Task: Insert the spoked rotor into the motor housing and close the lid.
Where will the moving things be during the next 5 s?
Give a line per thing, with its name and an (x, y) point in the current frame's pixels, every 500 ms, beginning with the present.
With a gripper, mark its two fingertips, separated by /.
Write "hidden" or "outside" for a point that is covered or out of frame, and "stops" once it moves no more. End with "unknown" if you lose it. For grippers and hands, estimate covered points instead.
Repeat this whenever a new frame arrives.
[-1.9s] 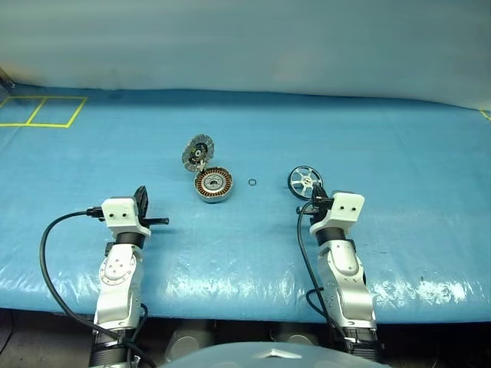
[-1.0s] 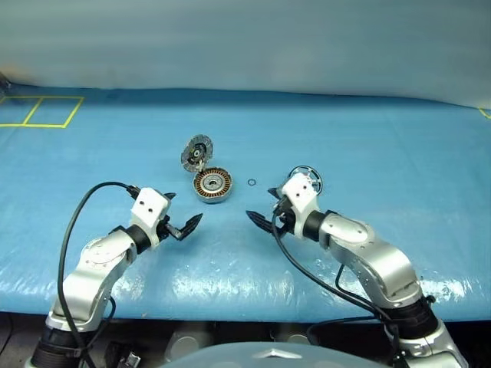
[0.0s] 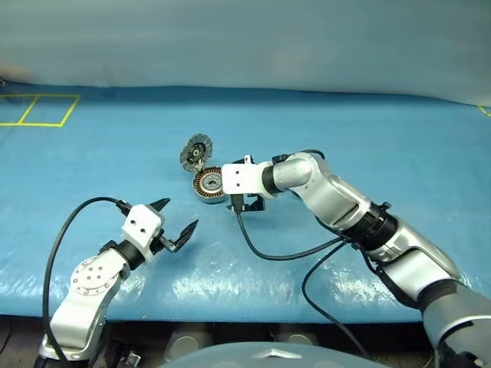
round motor housing with copper coils: (213, 185) (212, 186) (210, 186) (211, 193) (221, 208) (231, 222) (228, 224) (225, 225) stops
round gray metal lid: (198, 153) (196, 154) (193, 155) (193, 161) (215, 176) (233, 189) (225, 189) (216, 189) (210, 189) stops
left gripper: (170, 199)/(198, 220) (170, 212)/(198, 233) (170, 219)/(198, 240) (170, 222)/(198, 242) (170, 217)/(198, 238) (171, 214)/(199, 235) (173, 214)/(201, 235) (174, 214)/(202, 236) (179, 215)/(206, 238) (188, 220)/(214, 244) (190, 219)/(217, 244)
right gripper: (227, 207)/(229, 167) (217, 207)/(219, 169) (211, 205)/(213, 171) (211, 207)/(212, 178) (221, 226)/(223, 192) (230, 242)/(233, 205) (233, 226)/(244, 194) (237, 210)/(254, 183) (243, 193)/(258, 175) (243, 189)/(252, 179) (244, 186)/(248, 181)

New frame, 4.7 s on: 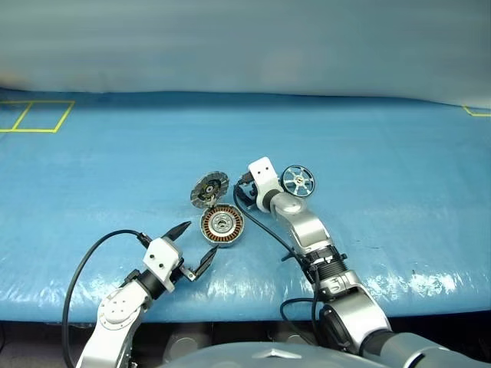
small black ring: hidden hidden (252, 204) (220, 222) (220, 222) (221, 222) (222, 222) (222, 223) (222, 223) hidden hidden
right gripper: (242, 188)/(250, 180) (247, 188)/(250, 185) (251, 205)/(254, 202) (219, 222)/(222, 219) (219, 223)/(221, 220) (219, 223)/(221, 220) (219, 228)/(226, 217) (219, 226)/(223, 219) stops

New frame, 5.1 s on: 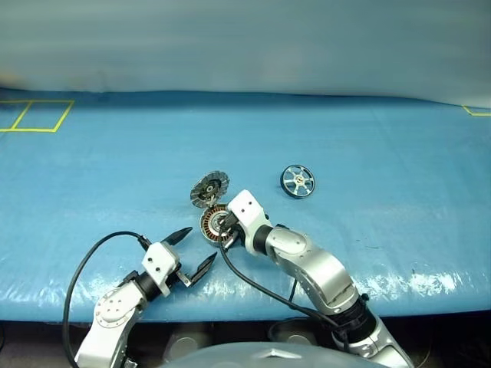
spoked rotor: (299, 182) (299, 182) (299, 182) (299, 182) (299, 182) (298, 182) (277, 195) (239, 217) (226, 221) stops
right gripper: (219, 225)/(221, 222) (240, 212)/(246, 205) (268, 197)/(279, 185) (292, 185)/(305, 171) (295, 187)/(303, 178) (294, 186)/(299, 179) (274, 199)/(277, 193) (236, 223)/(238, 216) (222, 227)/(225, 220) (223, 228)/(230, 215) (224, 224)/(237, 202)

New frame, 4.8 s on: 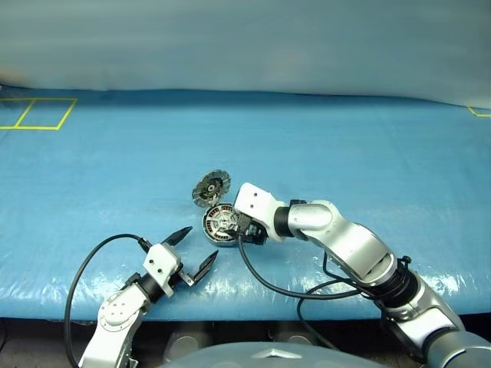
round gray metal lid: (210, 189) (210, 189) (209, 189) (207, 189) (214, 197) (222, 210) (228, 217) (228, 218) (227, 219) (219, 219) (220, 221)
left gripper: (193, 227)/(218, 251) (178, 222)/(206, 243) (183, 197)/(200, 208) (206, 171)/(210, 175) (214, 175)/(215, 177) (215, 184)/(216, 186) (206, 201)/(208, 203) (198, 222)/(200, 225) (203, 226)/(205, 228) (198, 233)/(200, 235) (191, 236)/(194, 238)
right gripper: (223, 232)/(236, 209) (226, 212)/(239, 191) (241, 223)/(248, 214) (254, 236)/(257, 232) (260, 232)/(265, 229) (258, 217)/(269, 211) (244, 205)/(264, 191) (214, 221)/(235, 195) (217, 225)/(235, 202) (209, 225)/(228, 202) (210, 228)/(229, 205)

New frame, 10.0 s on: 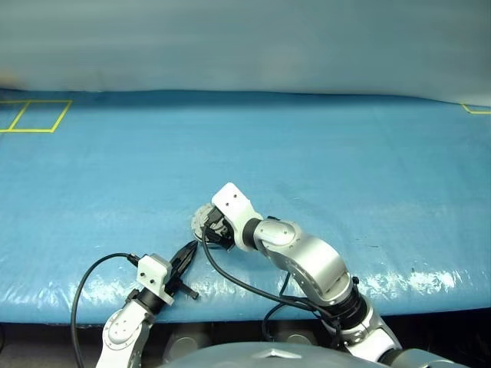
left gripper: (195, 240)/(198, 242) (183, 231)/(186, 232) (185, 228)/(188, 229) (186, 229)/(189, 230) (187, 229)/(190, 230) (187, 228)/(190, 229) (186, 228)/(189, 230) (186, 230)/(189, 232) (186, 226)/(189, 228) stops

